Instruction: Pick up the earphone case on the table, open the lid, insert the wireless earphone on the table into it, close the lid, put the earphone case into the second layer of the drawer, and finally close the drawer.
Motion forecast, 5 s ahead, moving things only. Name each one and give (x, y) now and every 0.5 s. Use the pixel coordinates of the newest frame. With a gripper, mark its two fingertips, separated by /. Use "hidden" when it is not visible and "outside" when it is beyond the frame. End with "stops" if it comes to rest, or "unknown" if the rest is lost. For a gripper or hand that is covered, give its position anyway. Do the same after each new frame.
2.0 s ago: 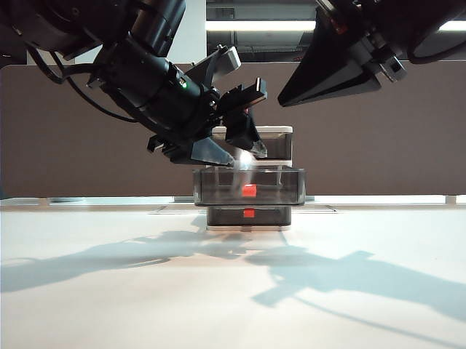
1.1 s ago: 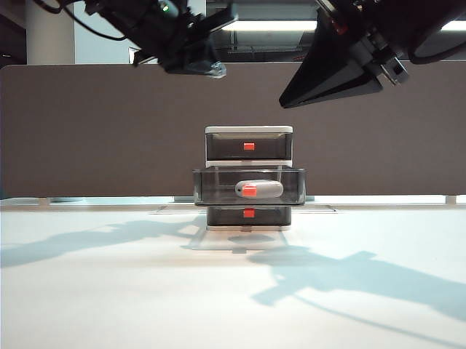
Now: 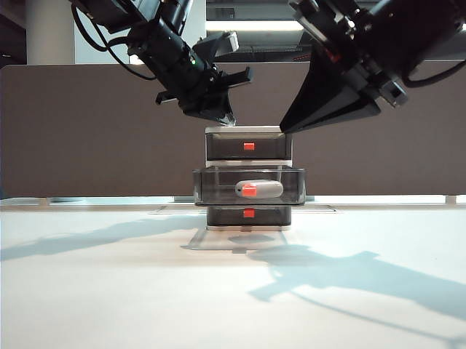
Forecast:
robot's right gripper: (284, 129)/(285, 129) (273, 174)/(275, 175) (268, 180)/(270, 180) (263, 174)/(265, 174) (256, 182)/(257, 182) (256, 183)/(258, 183) (255, 181)/(256, 181) (251, 179)/(253, 179) (260, 178)/(262, 178) (259, 172)/(261, 172) (261, 163)/(262, 163)

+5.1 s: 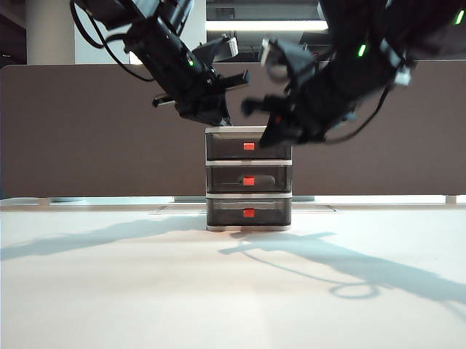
robot's left gripper: (228, 124)/(231, 124) (211, 83)/(214, 82) (174, 57)/(178, 55) (123, 59)/(127, 58) (63, 40)/(66, 38) outside outside outside outside stops
robot's right gripper: (264, 146)/(265, 147) (311, 99)/(313, 99) (369, 110)/(371, 110) (371, 112)/(373, 112) (371, 112)/(373, 112) (371, 112)/(373, 113) (371, 112)/(373, 113) (371, 112)/(373, 113) (371, 113)/(373, 113) (371, 112)/(373, 113) (457, 100)/(459, 100)

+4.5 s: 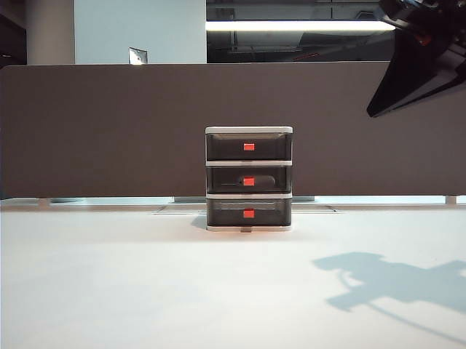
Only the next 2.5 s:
robot's right gripper: (371, 112)/(373, 113) (460, 100)/(462, 100) outside outside outside outside

